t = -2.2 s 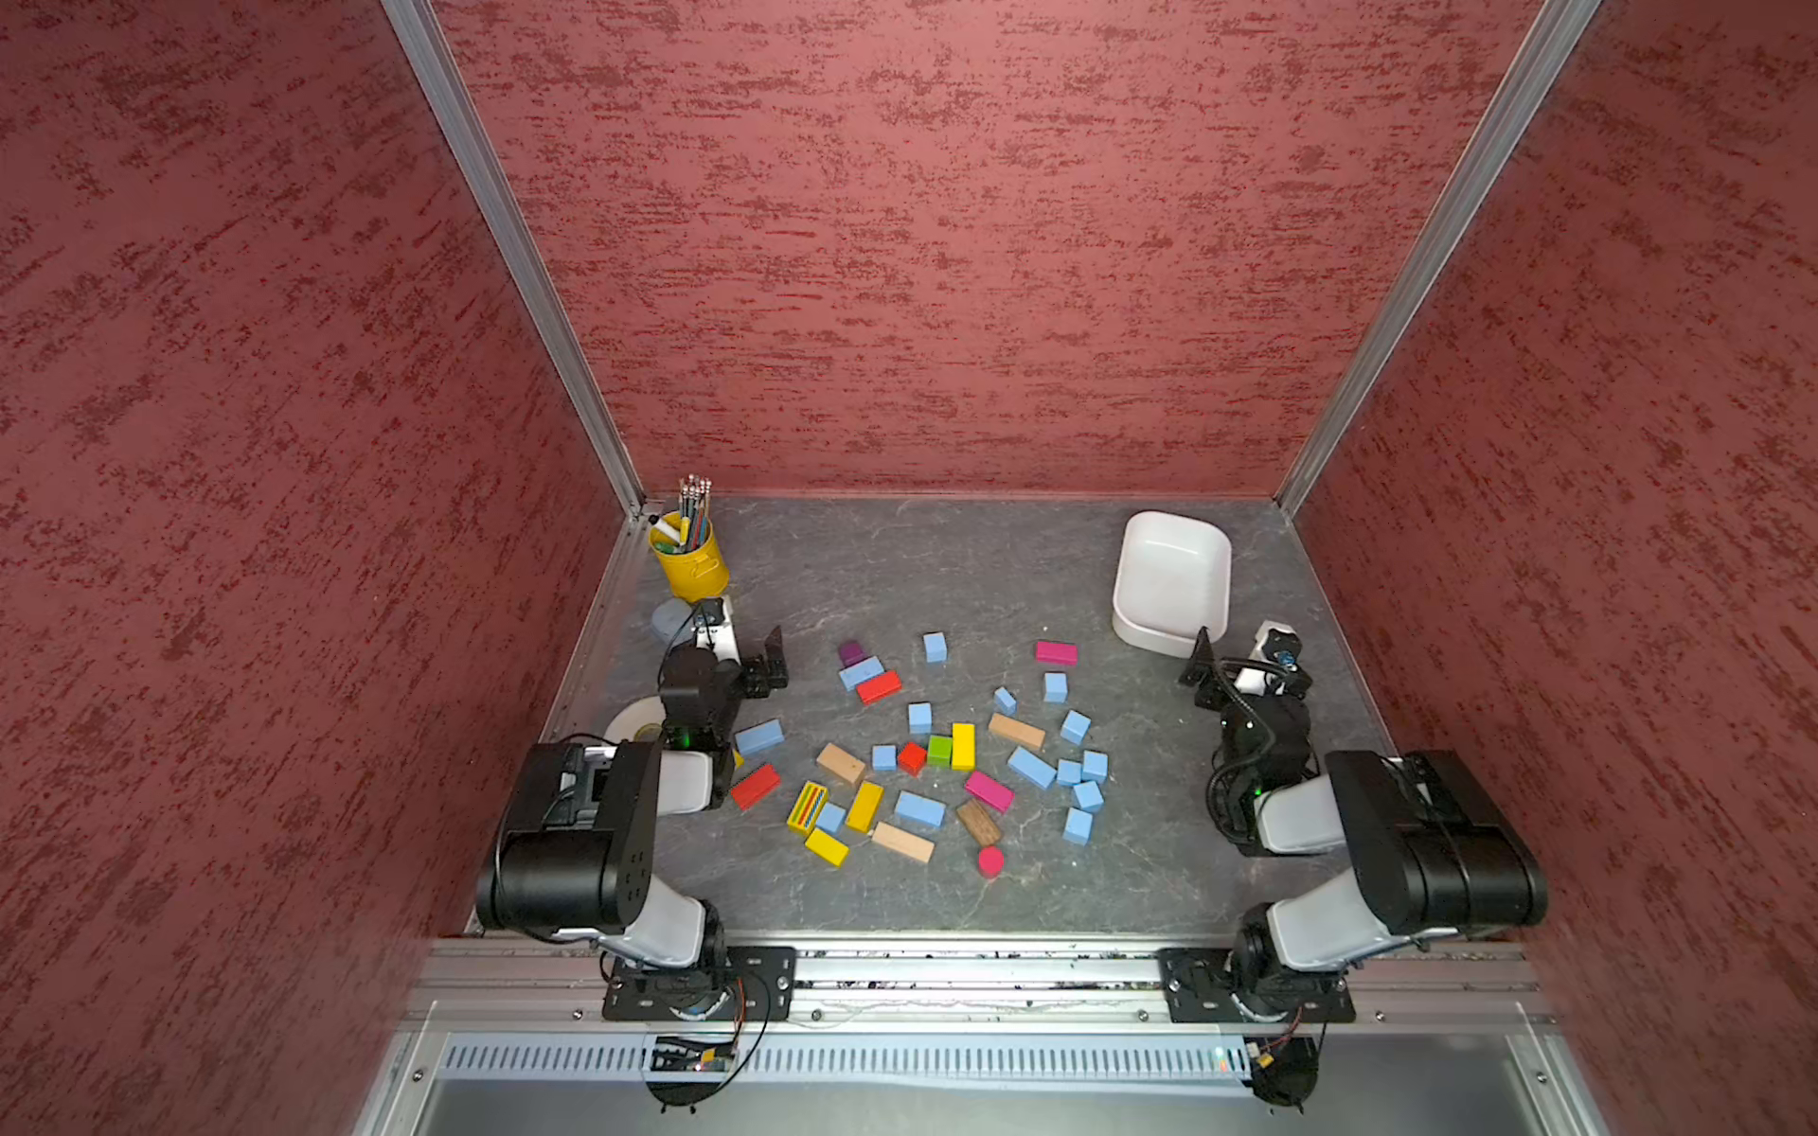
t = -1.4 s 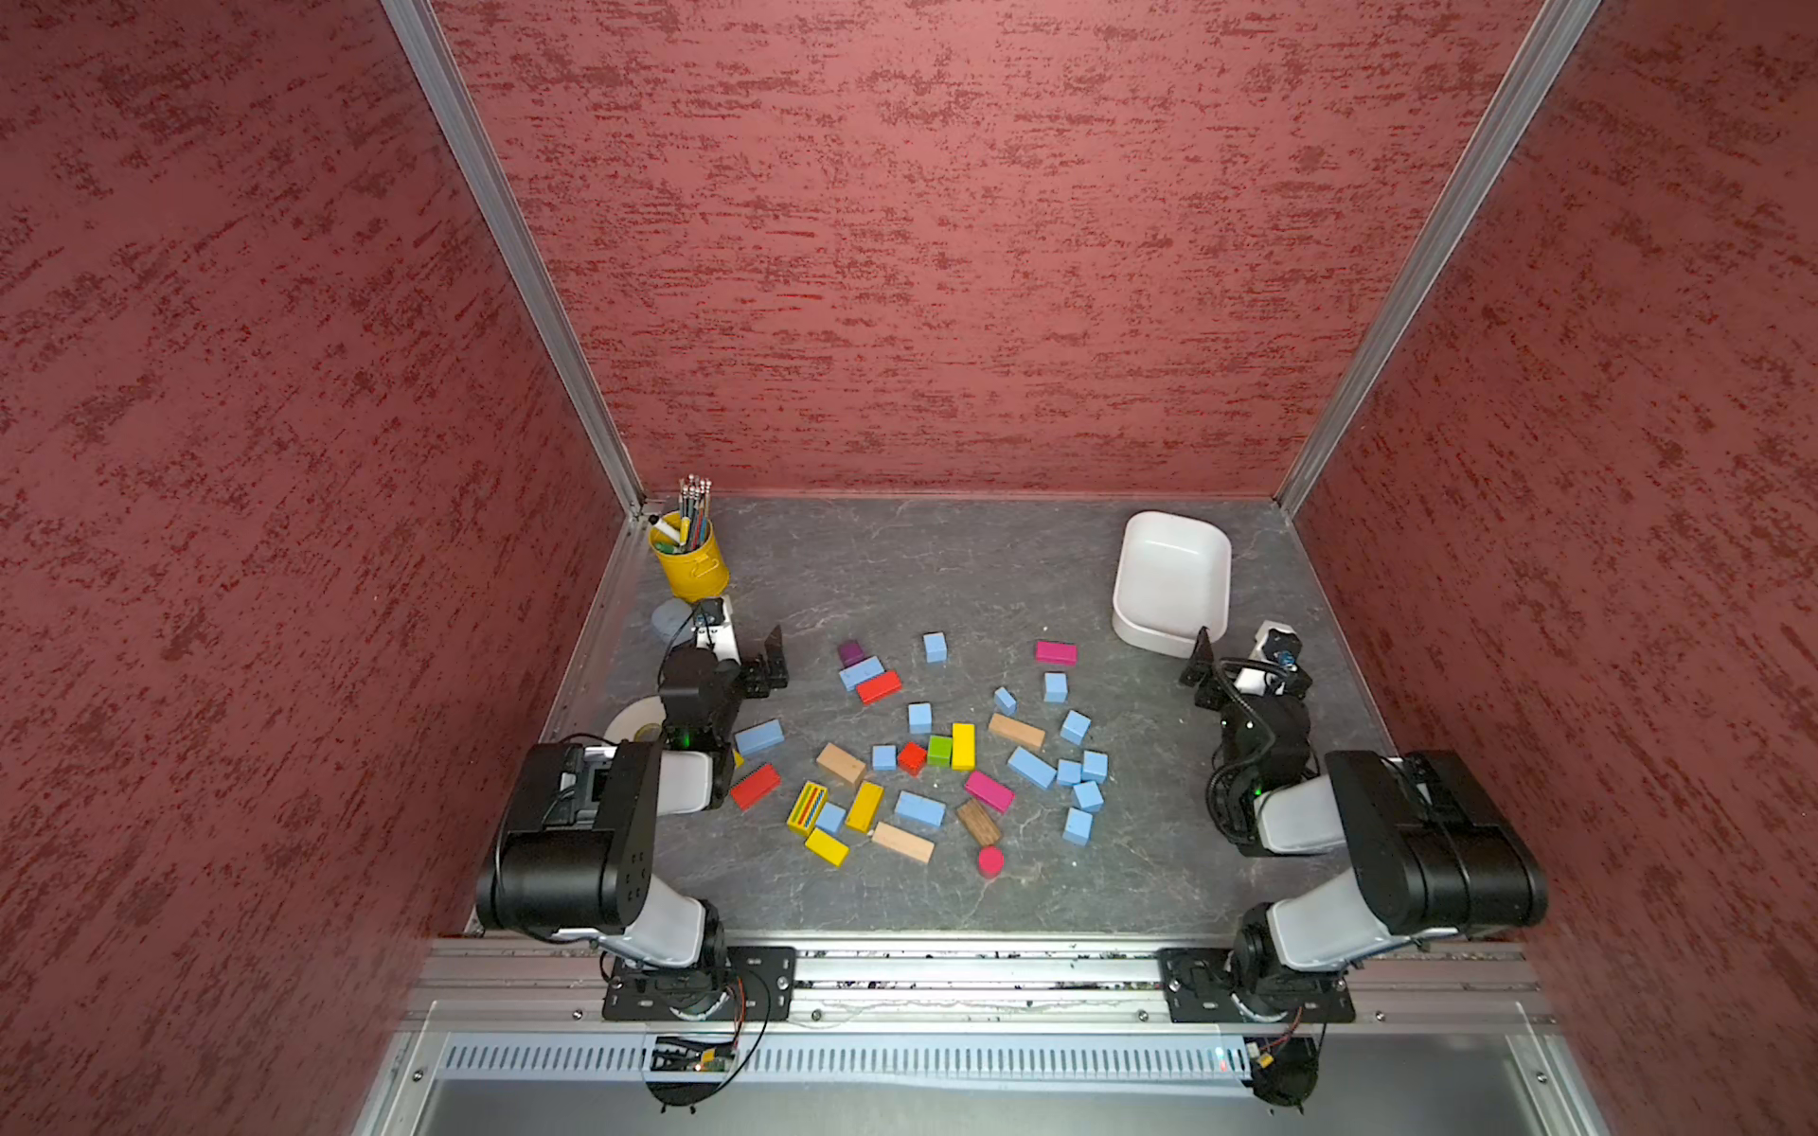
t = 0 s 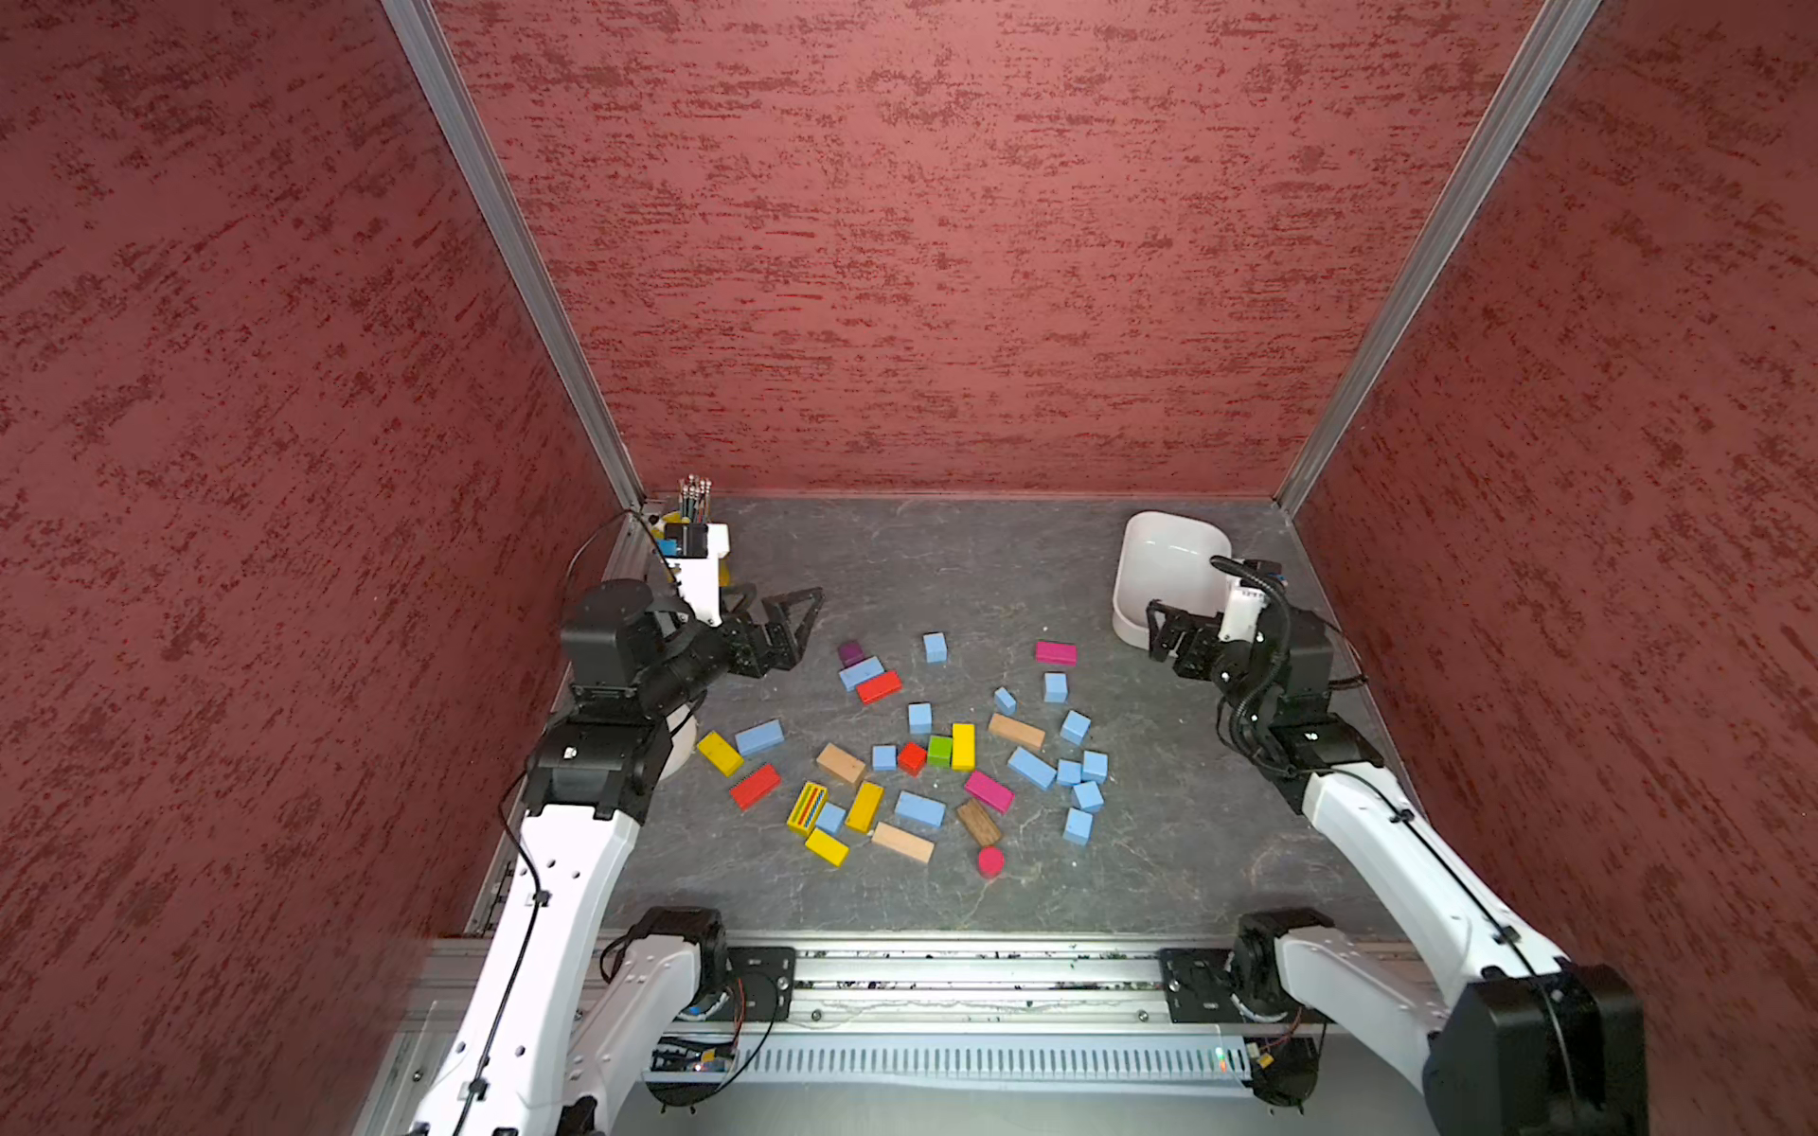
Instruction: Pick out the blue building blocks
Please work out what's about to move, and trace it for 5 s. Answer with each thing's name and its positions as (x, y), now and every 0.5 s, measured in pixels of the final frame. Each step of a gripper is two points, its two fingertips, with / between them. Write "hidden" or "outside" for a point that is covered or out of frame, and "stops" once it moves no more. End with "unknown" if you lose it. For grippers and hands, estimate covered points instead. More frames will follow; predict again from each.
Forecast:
robot's left gripper: (755, 586)/(819, 593) (848, 660)/(903, 702) (854, 675)/(905, 716) (840, 684)/(893, 716) (829, 685)/(885, 713) (815, 682)/(874, 709) (803, 679)/(865, 706) (794, 676)/(857, 702) stops
robot's right gripper: (1148, 606)/(1212, 616) (1073, 641)/(1134, 641) (1043, 687)/(1098, 683) (1032, 685)/(1075, 683) (1038, 691)/(1071, 690) (1044, 694)/(1064, 693) (1042, 662)/(1062, 662) (1073, 572)/(1094, 572) (1146, 535)/(1166, 539) (1179, 538)/(1198, 543) (1163, 541)/(1181, 545)

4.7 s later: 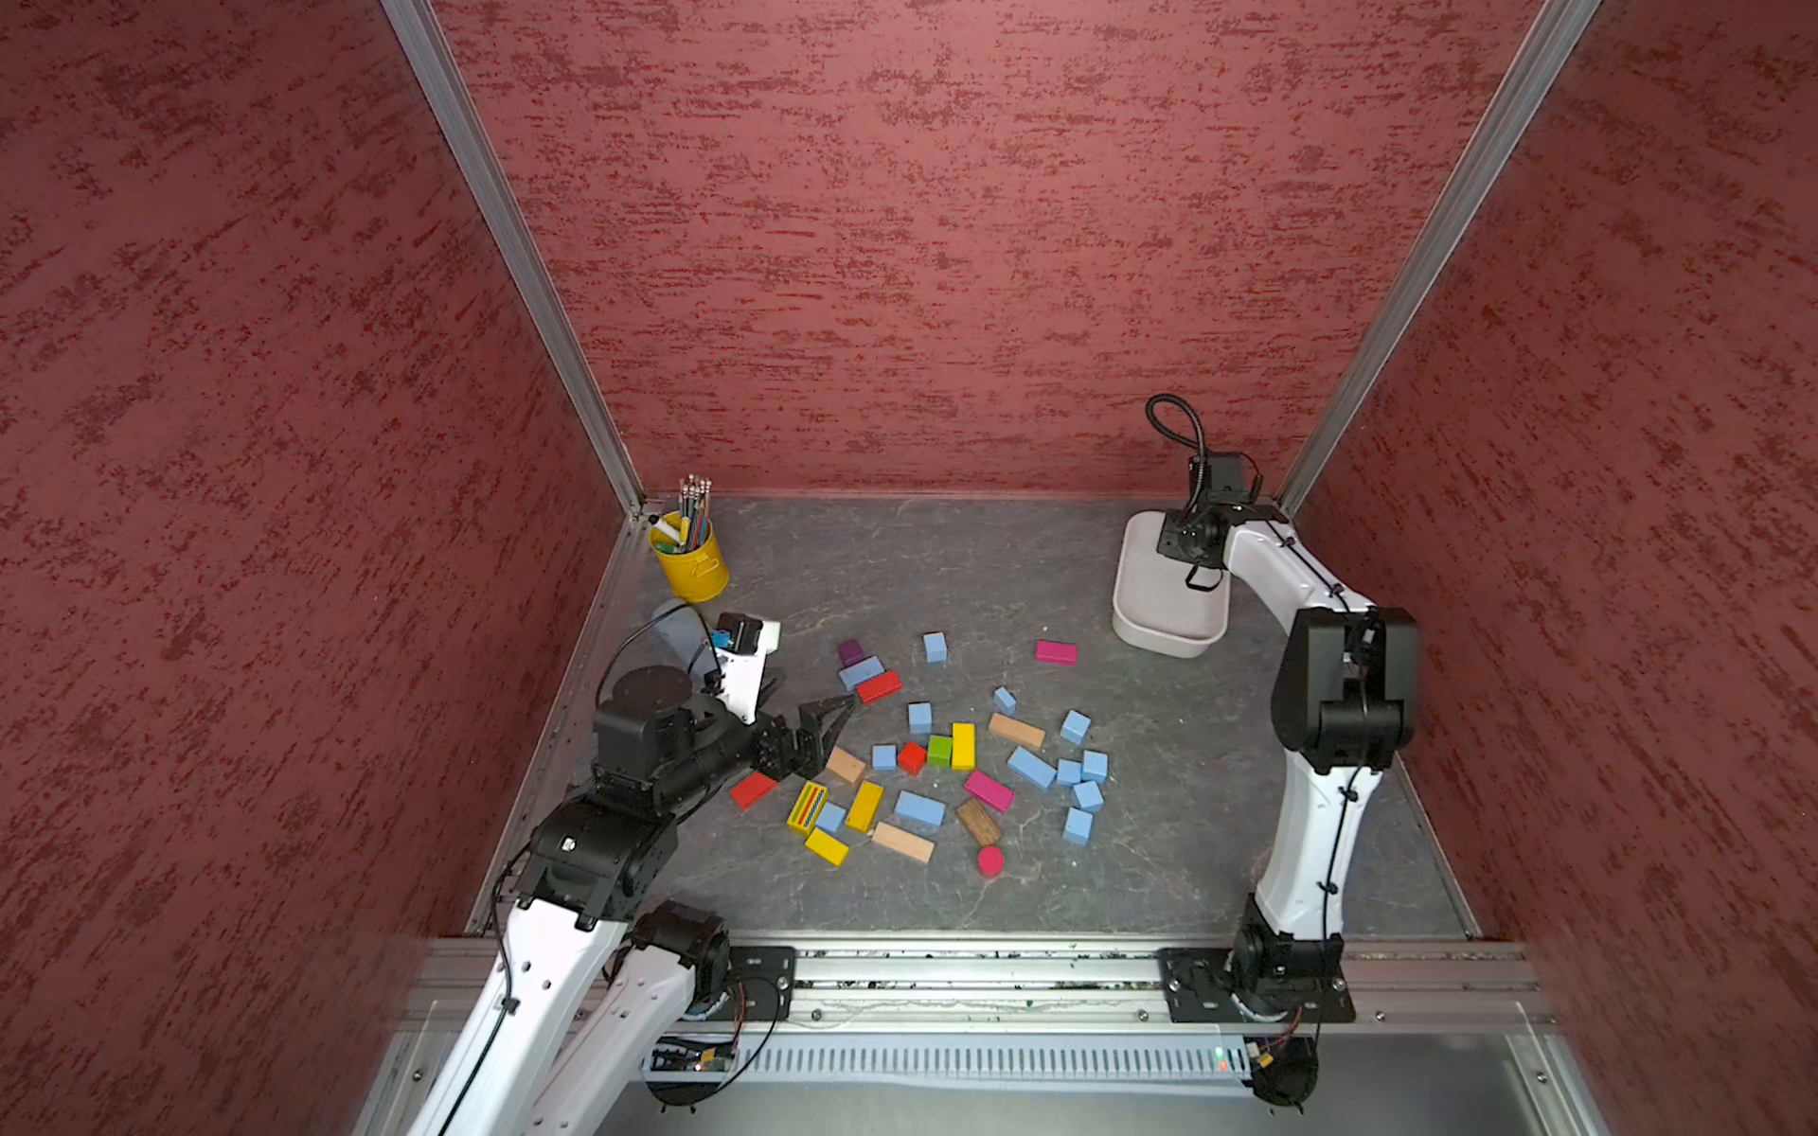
robot's right gripper: (1178, 540)/(1197, 545) (1156, 548)/(1173, 552) (1146, 555)/(1171, 561) (1143, 542)/(1179, 551) (1138, 490)/(1188, 502) (1060, 546)/(1117, 552) (977, 592)/(1035, 589) (920, 630)/(977, 620) (920, 657)/(968, 648) (921, 646)/(956, 640) (927, 646)/(950, 642)

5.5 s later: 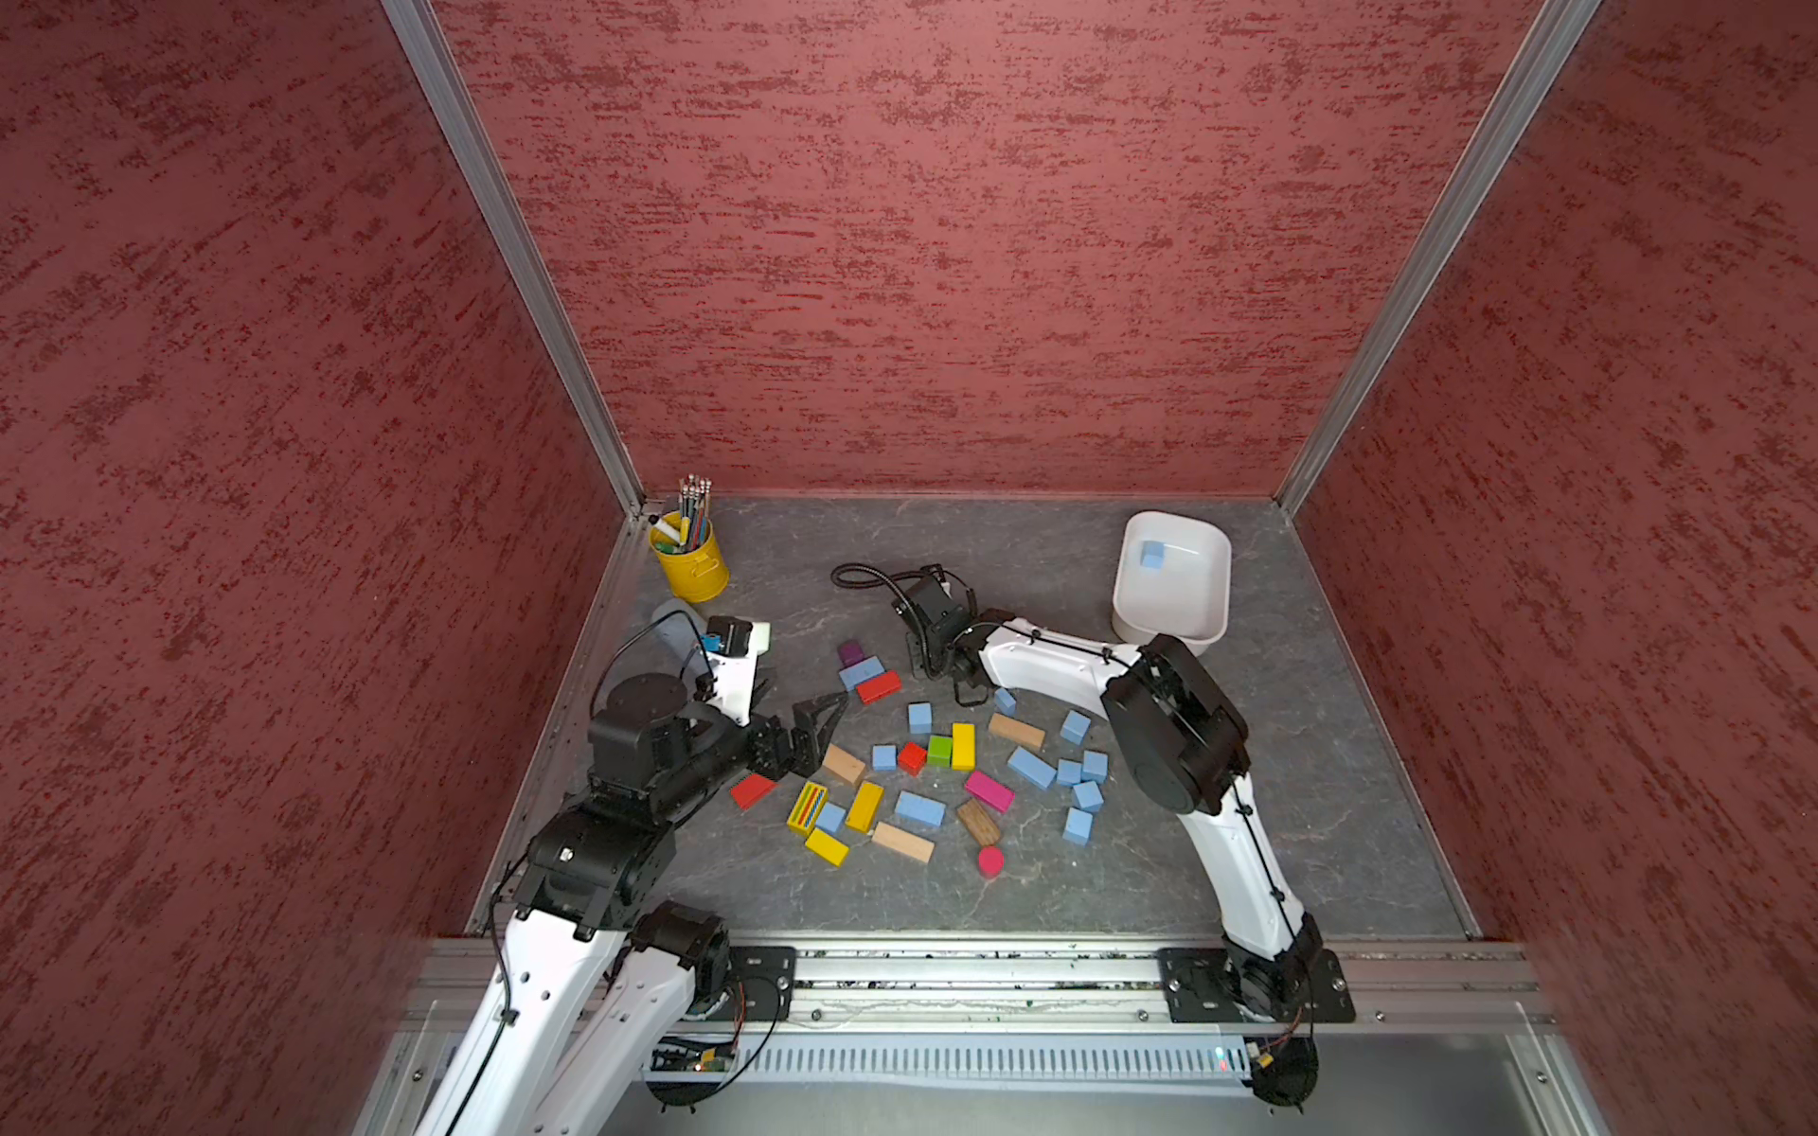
robot's right gripper: (929, 646)/(948, 642) (940, 587)/(960, 585) (1028, 545)/(1049, 544) (1128, 552)/(1149, 554) (1181, 555)/(1201, 560) (1178, 531)/(1196, 536) (1172, 542)/(1190, 546) (1170, 536)/(1188, 541) (1176, 527)/(1194, 532) (1184, 525)/(1202, 530) (1176, 545)/(1194, 550)

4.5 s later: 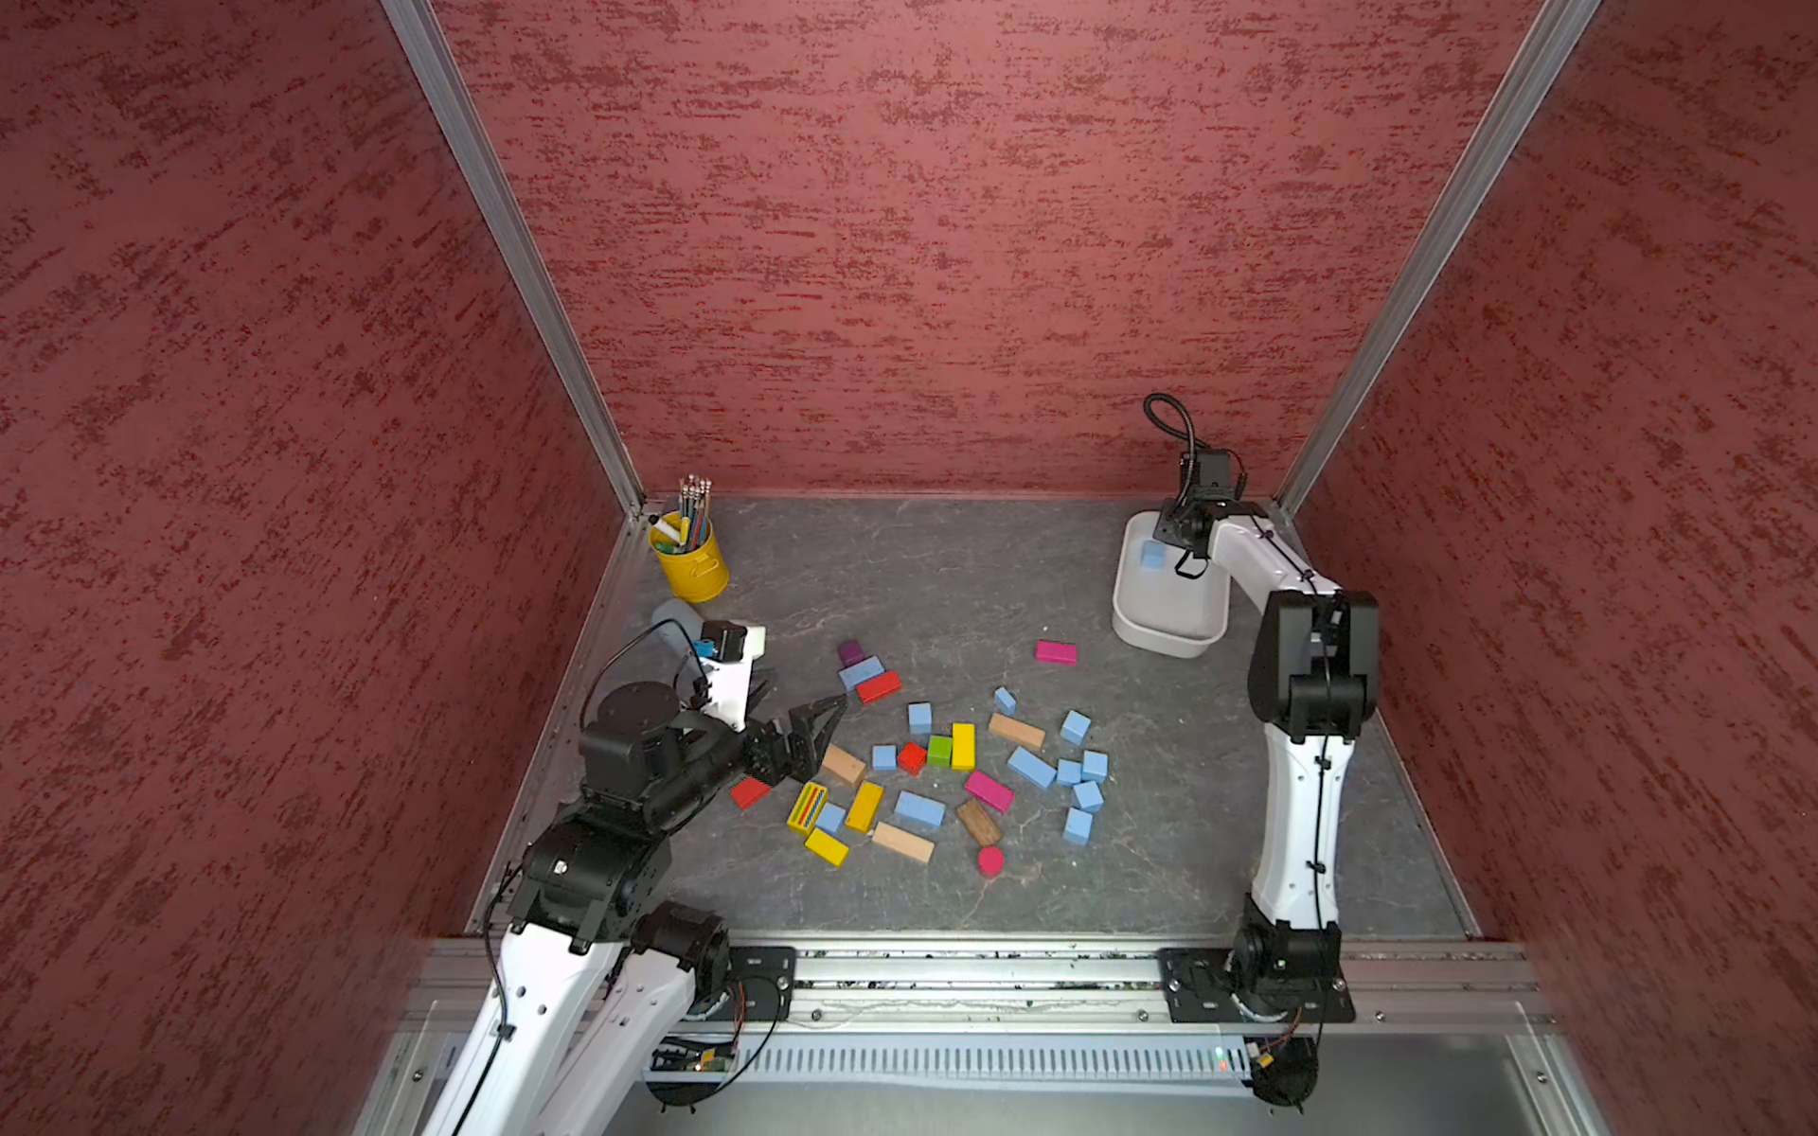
light blue cube block: (1150, 554) (1148, 554) (1146, 554) (1142, 554) (1142, 554) (1142, 554) (1142, 553) (1122, 546) (1024, 535) (949, 541) (923, 559)
light blue cube block: hidden hidden hidden hidden (1168, 557) (1168, 557) (1168, 556) (1148, 551) (1052, 535) (976, 538) (949, 557)
white plastic tub: (1170, 582) (1170, 582) (1170, 582) (1170, 582) (1170, 582) (1170, 582) (1170, 582) (1149, 577) (1058, 562) (985, 565) (955, 584)
robot's right gripper: (1184, 525)/(1202, 530) (1176, 545)/(1194, 550) (1167, 548)/(1185, 555) (1165, 547)/(1191, 556) (1208, 492)/(1251, 510) (1231, 562)/(1273, 580) (1223, 591)/(1235, 596) (1206, 585)/(1209, 586) (1119, 549)/(1122, 550) (1020, 560)/(1023, 560) (999, 577)/(1017, 582)

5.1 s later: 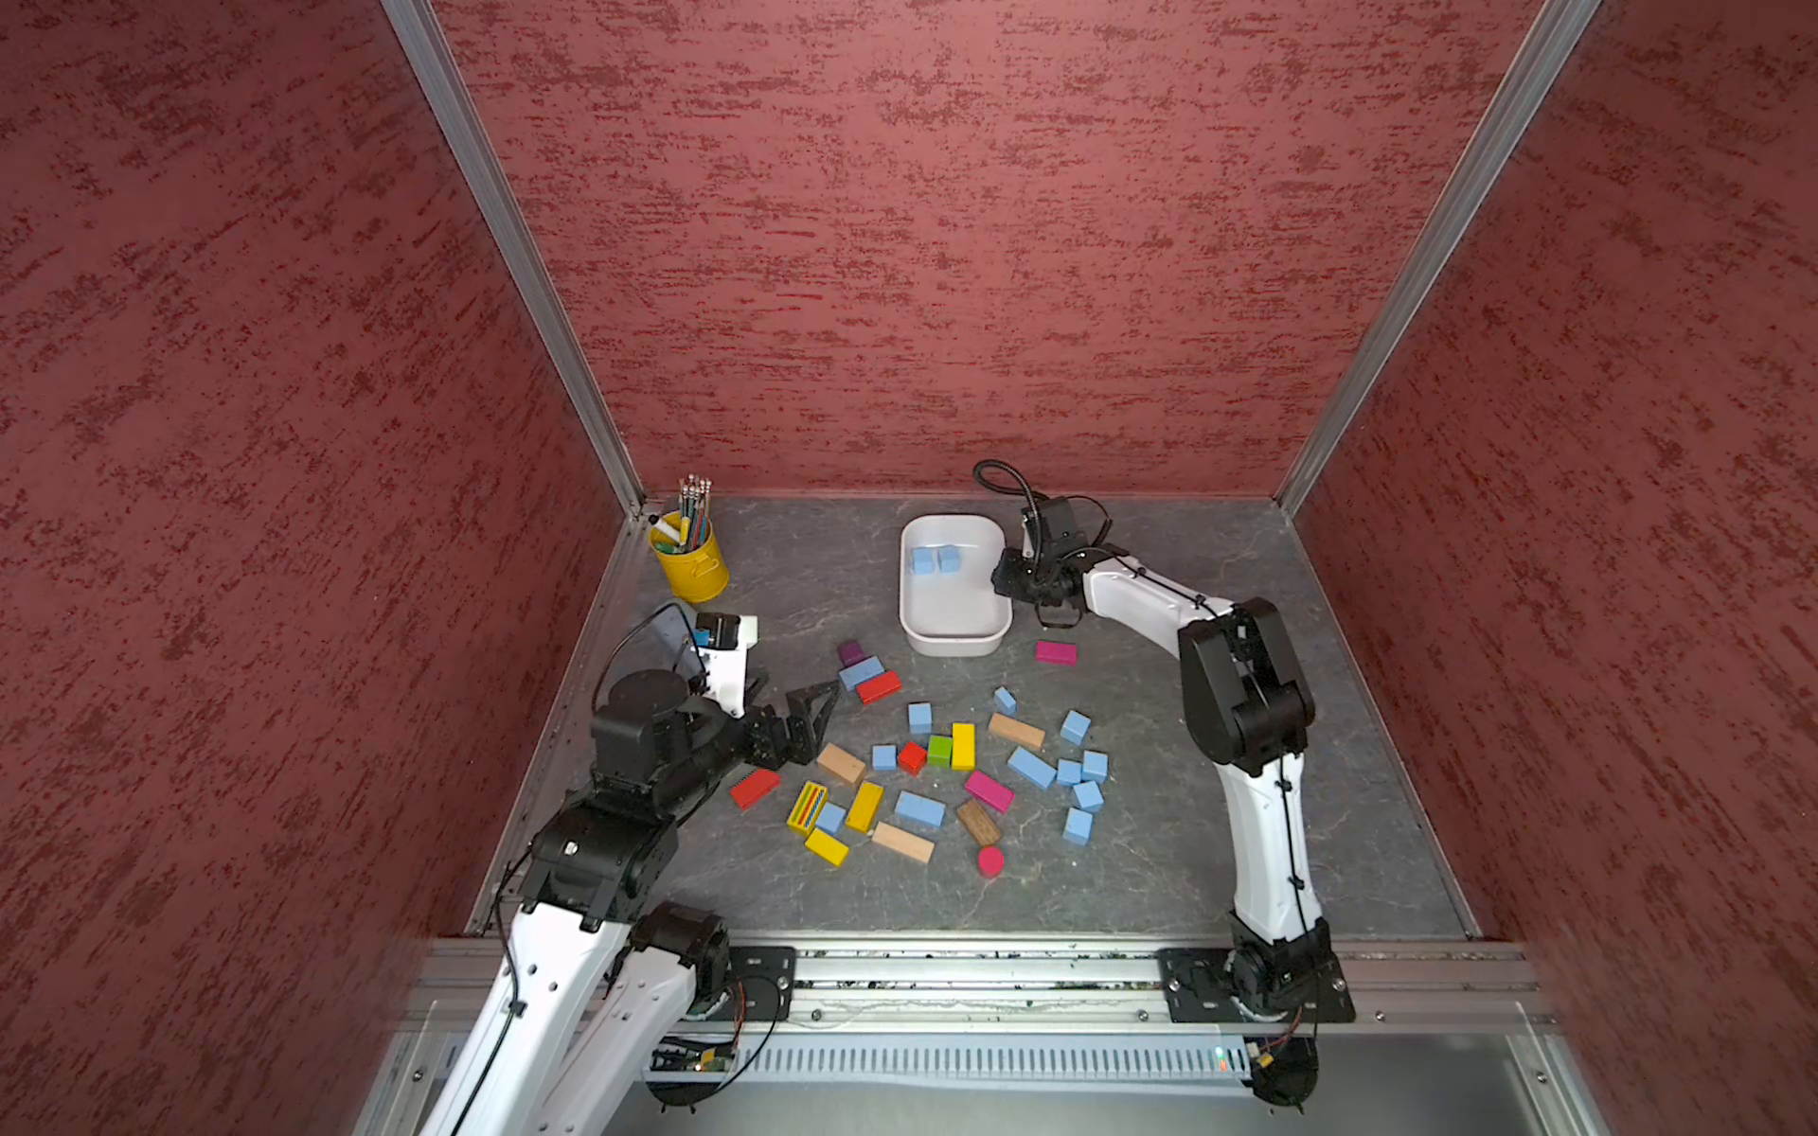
robot's left gripper: (770, 672)/(837, 687) (761, 695)/(825, 676) (859, 693)/(930, 699) (888, 704)/(958, 709) (898, 714)/(951, 717) (908, 711)/(935, 710) (913, 705)/(939, 705) (915, 713)/(944, 716) (916, 713)/(936, 716) (925, 633)/(948, 635) (945, 598)/(966, 599)
robot's right gripper: (998, 574)/(1020, 580) (1028, 545)/(1067, 551) (1063, 613)/(1112, 617) (1066, 619)/(1115, 624) (1067, 619)/(1117, 625) (1064, 617)/(1113, 624) (1063, 618)/(1111, 625) (1065, 616)/(1113, 624) (1065, 621)/(1114, 628) (1069, 617)/(1118, 624) (1079, 620)/(1128, 627)

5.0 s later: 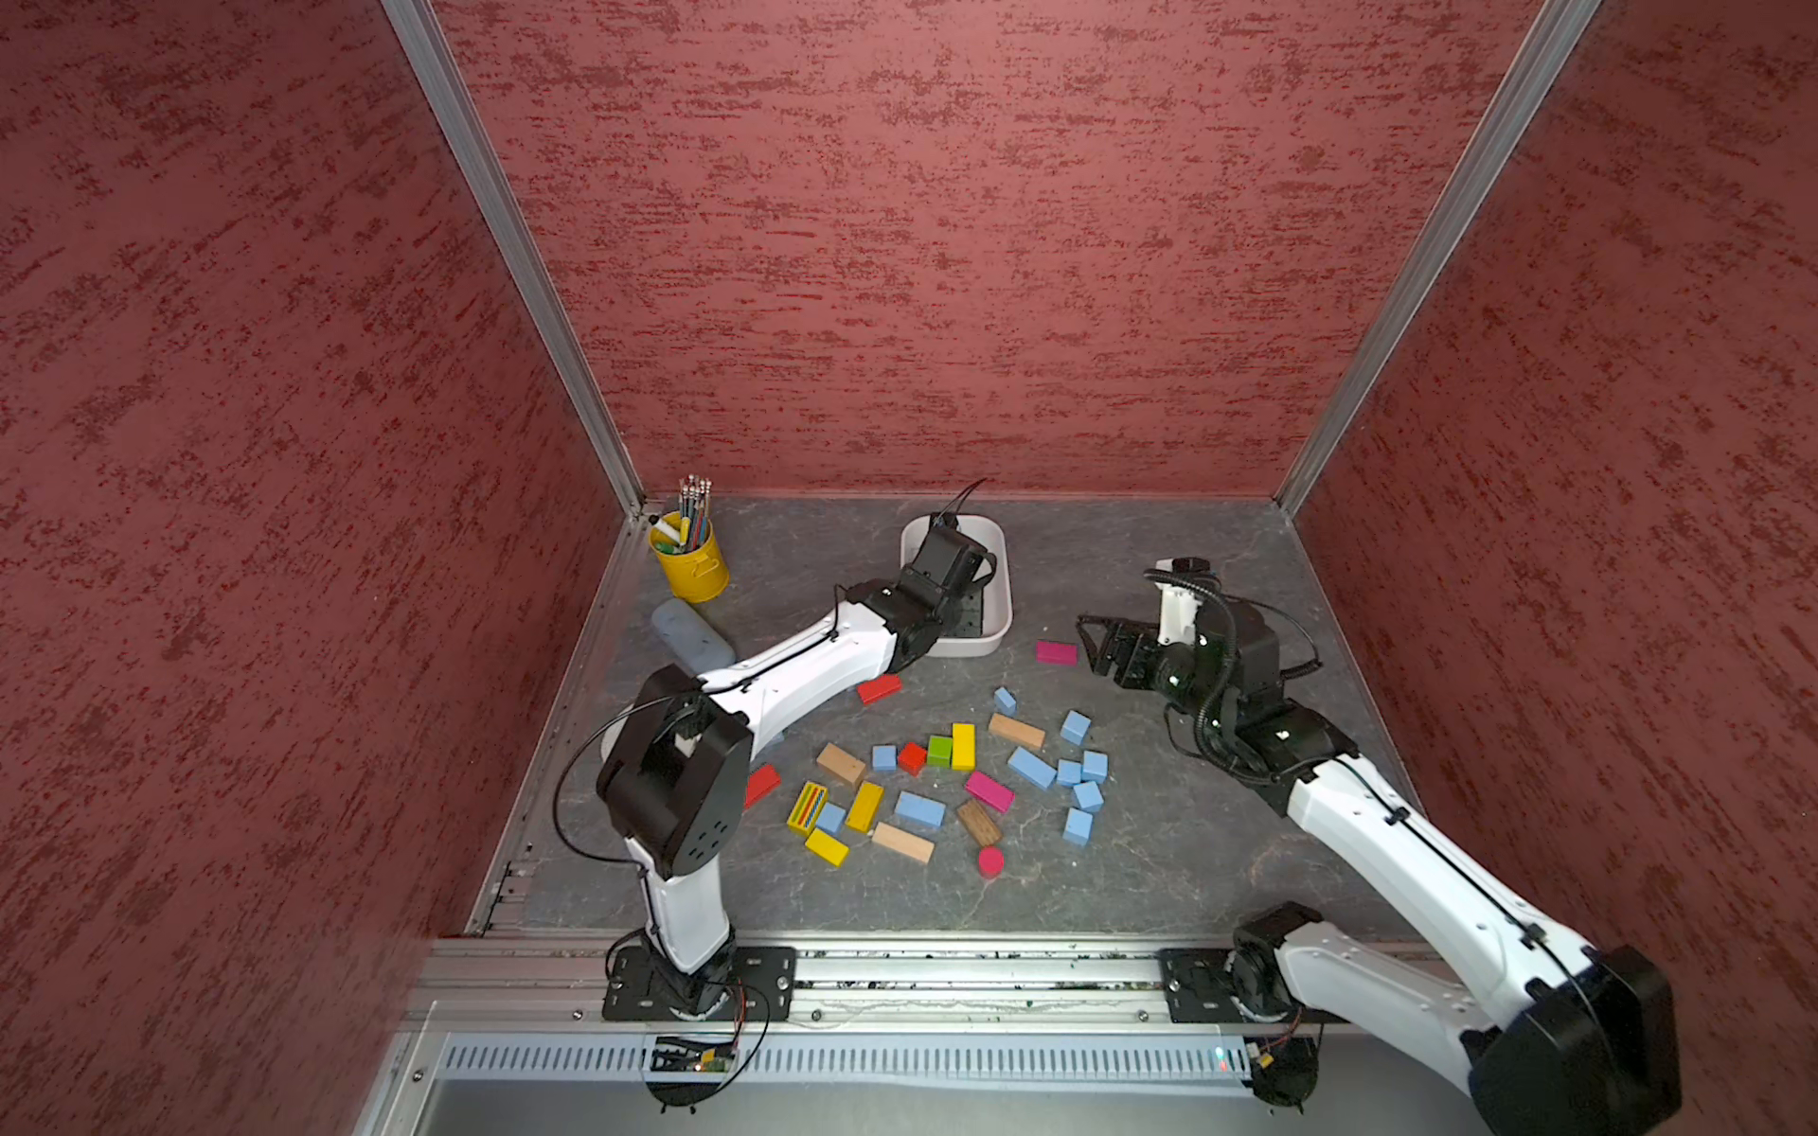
robot's left gripper: (945, 598)/(966, 599) (968, 564)/(987, 564) (973, 558)/(991, 558) (955, 559)/(997, 556) (953, 539)/(1016, 538) (929, 549)/(996, 553) (875, 603)/(945, 610) (838, 641)/(908, 648) (835, 660)/(906, 678) (834, 683)/(901, 715) (829, 686)/(898, 718)
robot's right gripper: (1079, 620)/(1128, 627) (1086, 632)/(1137, 638) (1091, 636)/(1143, 643) (1090, 649)/(1143, 657) (1093, 650)/(1149, 658) (1096, 648)/(1155, 658) (1082, 655)/(1138, 666) (1071, 679)/(1124, 691) (1057, 716)/(1114, 723) (1043, 720)/(1093, 719) (1052, 720)/(1090, 711)

